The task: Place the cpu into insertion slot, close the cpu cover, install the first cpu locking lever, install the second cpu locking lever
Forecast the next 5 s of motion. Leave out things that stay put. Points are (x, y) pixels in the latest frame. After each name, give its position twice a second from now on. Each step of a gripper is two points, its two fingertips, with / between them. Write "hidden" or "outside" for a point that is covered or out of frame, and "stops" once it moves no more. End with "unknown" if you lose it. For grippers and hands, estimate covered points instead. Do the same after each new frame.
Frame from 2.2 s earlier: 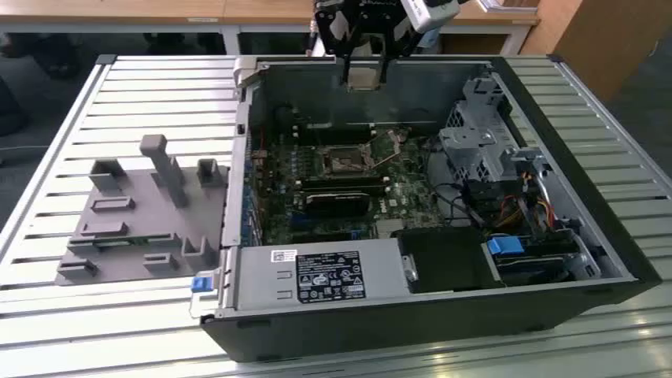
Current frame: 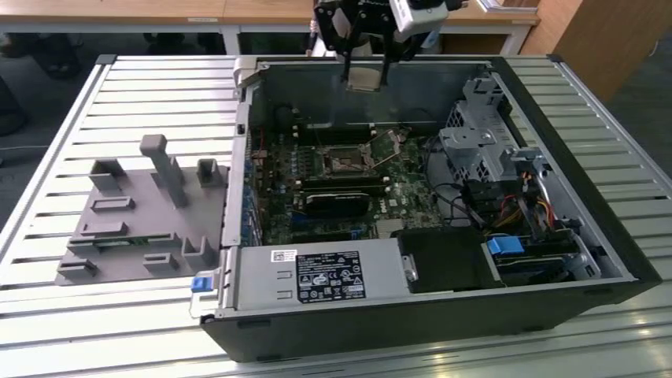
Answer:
gripper: (378, 91)/(348, 87) (379, 92)/(349, 86) (380, 94)/(350, 86) (380, 95)/(351, 86) (381, 96)/(353, 86) (381, 98)/(354, 87) (381, 100)/(355, 87) (381, 101)/(357, 87) stops

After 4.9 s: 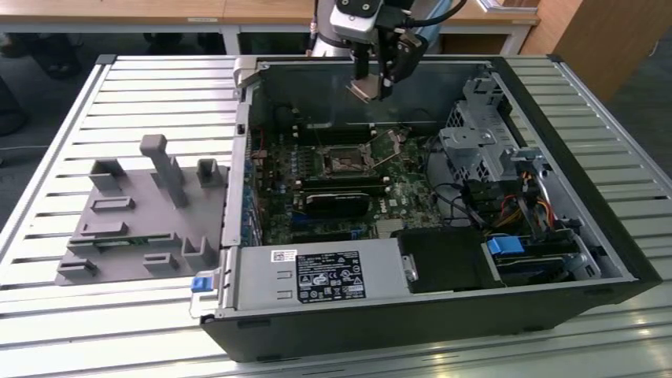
square silver CPU chip: (366, 88) (366, 89) (366, 90) (366, 91) (366, 92) (366, 94) (365, 94) (364, 96) (363, 99) (361, 101) (359, 104)
gripper: (381, 106)/(361, 89) (380, 108)/(363, 90) (380, 110)/(364, 91) (379, 111)/(365, 92) (378, 113)/(367, 94) (378, 115)/(368, 95) (376, 116)/(369, 96) (373, 117)/(367, 97) (370, 119)/(364, 99) (368, 121)/(362, 102) (366, 125)/(361, 105)

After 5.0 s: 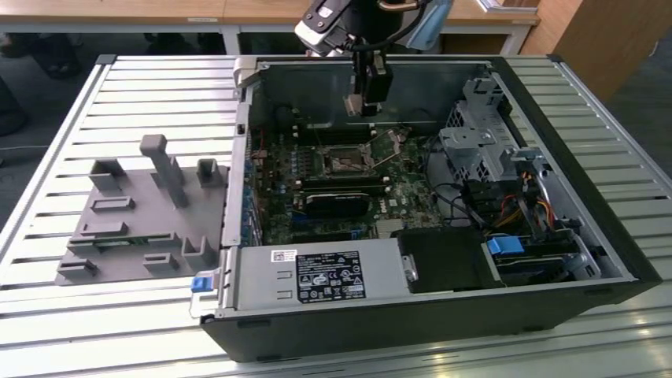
square silver CPU chip: (359, 104) (358, 109) (356, 112) (355, 116) (354, 118) (352, 120) (351, 123) (350, 126) (349, 129) (348, 132) (347, 136)
gripper: (366, 125)/(361, 105) (365, 129)/(360, 109) (364, 132)/(359, 113) (363, 135)/(359, 116) (363, 137)/(358, 118) (361, 139)/(356, 120) (359, 141)/(354, 122) (358, 143)/(354, 124) (356, 147)/(352, 128) (355, 150)/(351, 131) (354, 154)/(350, 135)

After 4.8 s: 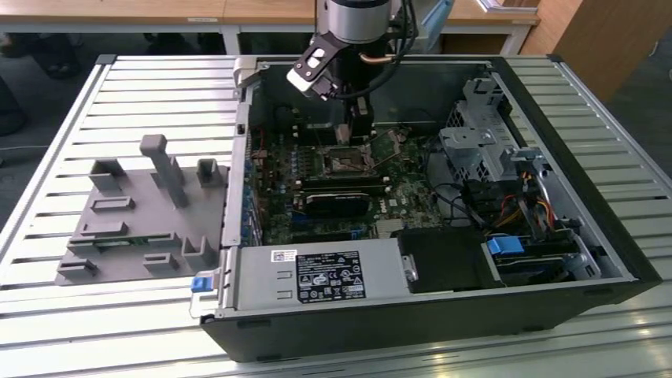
square silver CPU chip: (348, 134) (347, 137) (346, 140) (345, 143) (345, 145) (345, 148) (344, 150) (344, 152) stops
gripper: (354, 152)/(350, 134) (354, 155)/(350, 137) (353, 158)/(349, 139) (352, 161)/(348, 143) (351, 164)/(347, 145) (350, 167)/(347, 148) (350, 168)/(346, 150) (349, 170)/(345, 151) stops

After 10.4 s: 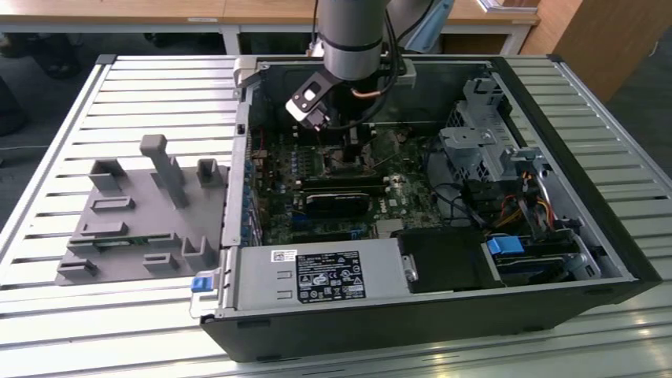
gripper: (348, 169)/(347, 156) (348, 165)/(347, 160) (348, 162)/(348, 161) (348, 161)/(348, 160) (348, 160)/(348, 159) (348, 159)/(348, 159) (348, 158)/(348, 157) (348, 156)/(348, 155) (349, 154)/(349, 153) (349, 151)/(349, 150) (349, 146)/(349, 145)

